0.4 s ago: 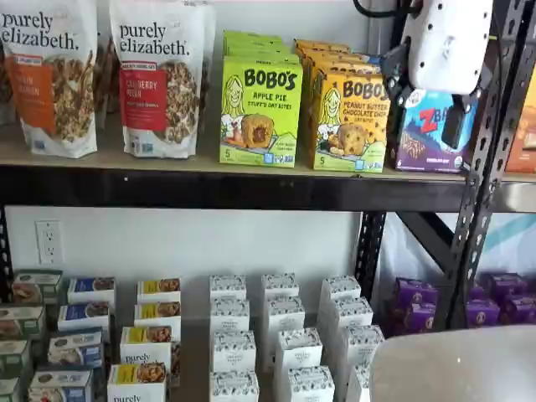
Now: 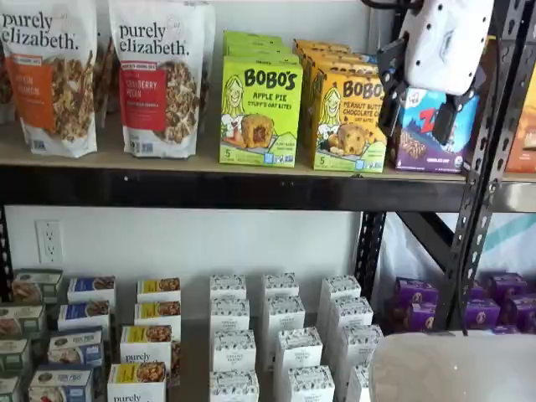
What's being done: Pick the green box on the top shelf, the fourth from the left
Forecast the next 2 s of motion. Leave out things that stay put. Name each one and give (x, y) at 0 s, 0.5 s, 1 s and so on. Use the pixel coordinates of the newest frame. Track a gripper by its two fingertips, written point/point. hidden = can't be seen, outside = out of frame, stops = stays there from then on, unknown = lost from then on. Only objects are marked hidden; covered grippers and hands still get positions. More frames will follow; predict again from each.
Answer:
robot gripper: (386, 136)/(441, 144) (384, 133)/(439, 140) (367, 118)/(420, 125) (343, 96)/(398, 103) (329, 83)/(384, 90)

